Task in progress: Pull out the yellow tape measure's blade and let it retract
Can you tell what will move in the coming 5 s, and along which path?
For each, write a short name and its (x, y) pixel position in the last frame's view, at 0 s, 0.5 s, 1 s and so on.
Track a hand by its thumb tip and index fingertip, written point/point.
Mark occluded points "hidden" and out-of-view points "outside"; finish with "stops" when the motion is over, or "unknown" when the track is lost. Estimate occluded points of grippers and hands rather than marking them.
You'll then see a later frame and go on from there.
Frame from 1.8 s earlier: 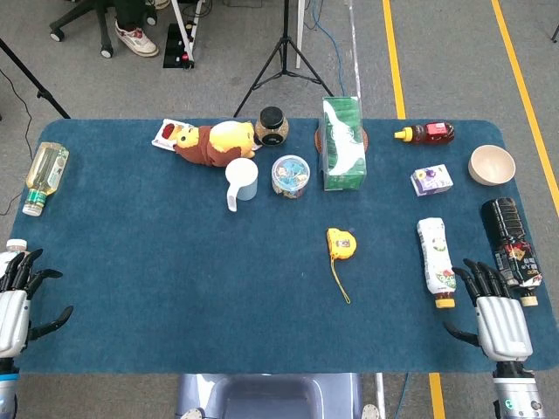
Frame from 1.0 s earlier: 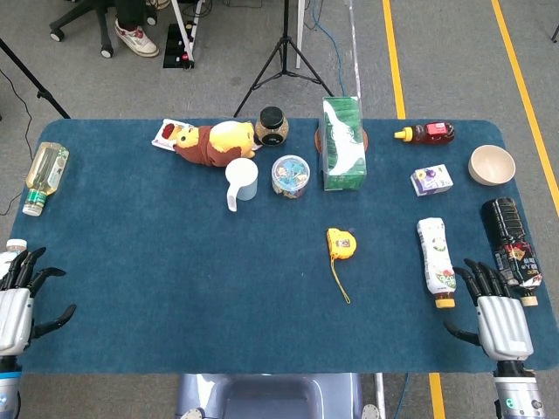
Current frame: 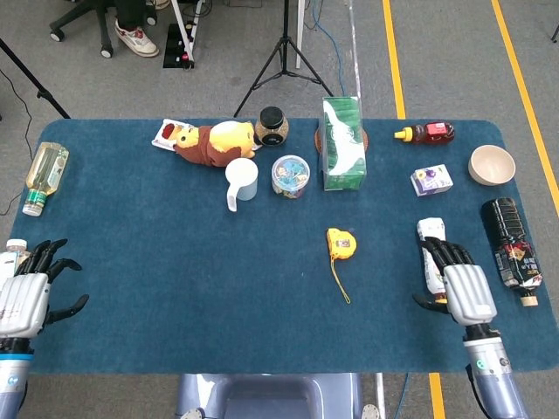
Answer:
yellow tape measure: (341, 244) (341, 244) (341, 244) (341, 244) (341, 244) (342, 242) (348, 241) (354, 243) stops
left robot hand: (87, 296)/(80, 268) (89, 287)/(83, 262) (88, 279)/(82, 255) (85, 278)/(79, 254) (81, 280)/(74, 256) (79, 281)/(72, 257) (83, 280)/(77, 257) stops
right robot hand: (414, 297)/(421, 243) (371, 276)/(370, 240) (346, 260)/(343, 230) (334, 252)/(328, 221) (330, 249)/(324, 218) (333, 249)/(328, 220) (344, 254)/(338, 224) (357, 258)/(349, 229) stops

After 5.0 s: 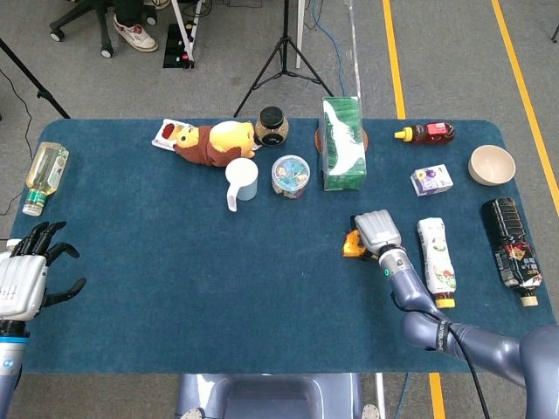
yellow tape measure: (356, 243) (351, 248) (343, 252) (334, 256) (321, 252) (312, 247) (309, 242) (306, 238) (307, 234) stops
left robot hand: (85, 279)/(79, 256) (99, 282)/(93, 257) (125, 275)/(122, 251) (156, 268)/(155, 245) (202, 262)/(205, 239) (230, 258)/(231, 238) (255, 256)/(244, 237) (271, 252)/(254, 235) (268, 249)/(259, 234) (265, 249)/(261, 233) (269, 249)/(263, 231)
right robot hand: (362, 257)/(353, 228) (357, 261)/(348, 233) (348, 267)/(339, 237) (339, 272)/(330, 240) (325, 268)/(317, 235) (315, 263)/(310, 230) (312, 259)/(307, 226) (309, 254)/(305, 222) (309, 251)/(306, 219) (308, 249)/(306, 216) (304, 248)/(303, 216)

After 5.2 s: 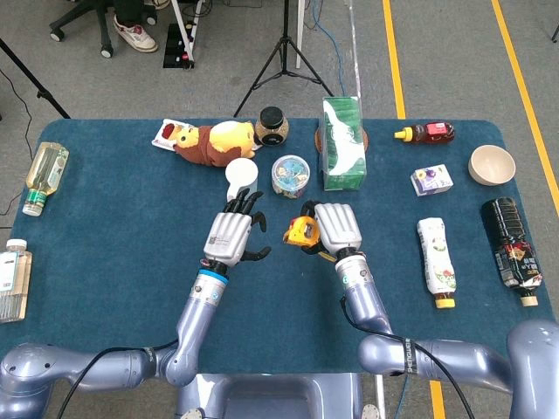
yellow tape measure: (302, 232) (299, 235) (296, 235) (297, 237) (298, 237) (301, 235) (304, 234) (306, 232) (312, 232) (318, 234) (326, 236)
left robot hand: (270, 248)/(264, 230) (277, 248)/(271, 230) (281, 250)/(276, 232) (285, 249)/(279, 232) (287, 248)/(282, 232) (286, 244)/(282, 232) (286, 238)/(283, 233) (283, 235)/(281, 230) (274, 236)/(273, 231) (258, 237)/(257, 232) (236, 239)/(235, 234)
right robot hand: (303, 248)/(302, 216) (300, 251)/(299, 218) (296, 251)/(296, 219) (297, 252)/(296, 220) (298, 252)/(297, 220) (301, 251)/(300, 219) (303, 250)/(303, 217) (305, 249)/(305, 216) (312, 248)/(311, 215) (319, 250)/(317, 217) (328, 252)/(324, 220)

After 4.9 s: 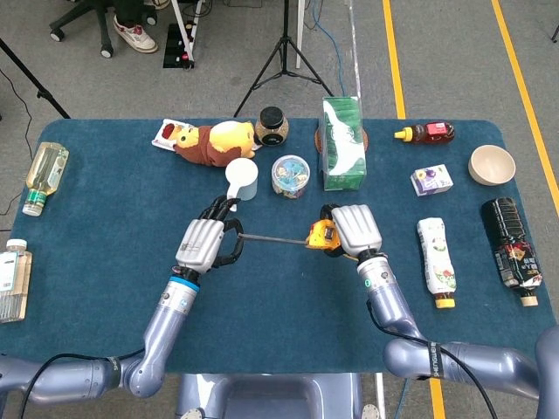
yellow tape measure: (324, 236) (333, 238) (337, 239) (341, 240) (341, 242) (333, 243) (327, 244) (327, 242) (331, 244) (339, 252) (348, 254)
left robot hand: (241, 238)/(240, 233) (215, 242)/(214, 237) (189, 248)/(188, 243) (167, 251)/(167, 245) (166, 251)/(165, 246) (199, 250)/(199, 245) (238, 251)/(237, 246) (255, 266)/(259, 225) (225, 263)/(226, 220) (188, 260)/(186, 216) (173, 261)/(170, 216)
right robot hand: (326, 251)/(322, 219) (335, 254)/(331, 222) (339, 255)/(335, 223) (343, 256)/(340, 224) (343, 257)/(339, 225) (336, 259)/(332, 227) (330, 259)/(326, 226) (330, 258)/(327, 225) (335, 260)/(330, 228) (344, 267)/(337, 236) (350, 269)/(337, 228)

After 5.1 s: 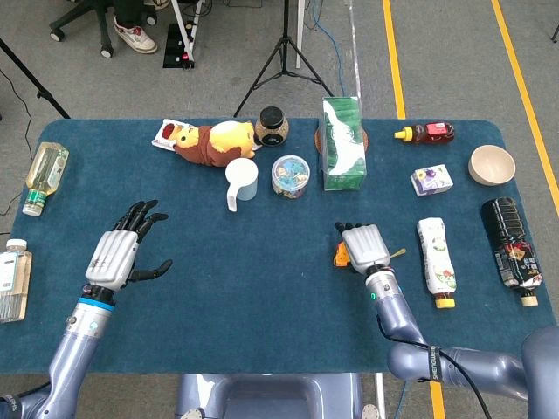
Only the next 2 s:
left robot hand: (171, 261)/(168, 216) (145, 256)/(140, 224) (89, 259)/(79, 261) (53, 281)/(41, 288) (44, 296)/(31, 303)
right robot hand: (351, 269)/(336, 225) (351, 252)/(346, 229) (393, 251)/(396, 245) (444, 269)/(450, 269) (471, 284)/(479, 287)

